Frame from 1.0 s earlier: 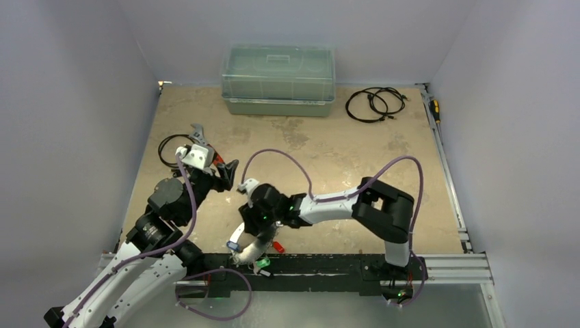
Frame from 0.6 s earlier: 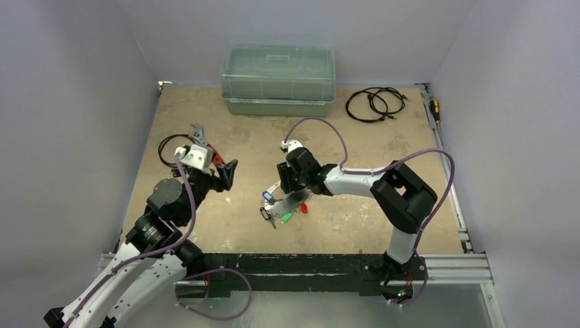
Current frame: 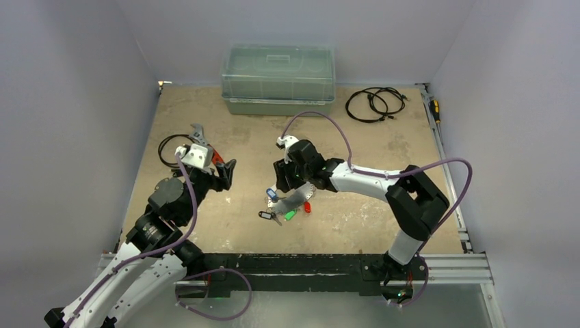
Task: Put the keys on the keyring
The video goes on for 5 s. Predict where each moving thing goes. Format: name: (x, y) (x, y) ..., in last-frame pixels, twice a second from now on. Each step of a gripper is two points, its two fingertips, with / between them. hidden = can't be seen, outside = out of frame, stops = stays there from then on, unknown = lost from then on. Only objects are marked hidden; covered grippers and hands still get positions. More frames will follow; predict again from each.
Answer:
large metal keyring plate: (294, 198) (292, 198) (291, 198) (290, 198) (289, 198) (287, 192) (265, 173) (318, 182) (294, 197) (275, 205) (279, 209)
blue-tagged key: (272, 195) (271, 194) (270, 194) (266, 194) (263, 190) (261, 179) (274, 154) (314, 155) (299, 169) (287, 177) (306, 192)
green-tagged key: (290, 215) (290, 215) (290, 215) (290, 215) (290, 215) (290, 215) (245, 194) hidden hidden (279, 205) hidden
red-tagged key: (307, 207) (307, 207) (307, 207) (307, 207) (306, 207) (305, 207) hidden hidden hidden (275, 208) hidden
black-tagged key: (267, 216) (267, 216) (267, 216) (266, 216) (266, 216) (272, 215) (252, 192) hidden hidden hidden hidden
robot's right gripper: (277, 186)/(288, 180) (269, 195)/(277, 190) (270, 197)/(275, 193) (269, 195)/(271, 194) (266, 191)/(266, 191) (264, 179)/(264, 179) (278, 155)/(278, 155) (319, 160)/(319, 160) (304, 181)/(304, 181) (290, 179)/(290, 179) (307, 187)/(319, 186)

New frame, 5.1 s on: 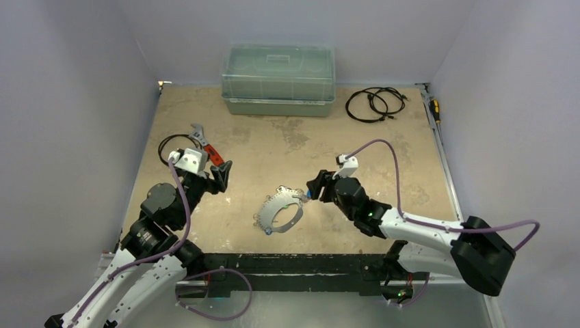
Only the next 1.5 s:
robot's left gripper: (213, 154)/(230, 160) (213, 152)/(238, 162) (225, 156)/(251, 163) (205, 147)/(234, 153)
robot's right gripper: (308, 182)/(321, 181) (305, 160)/(330, 155) (330, 142)/(355, 141) (330, 144)/(356, 142)

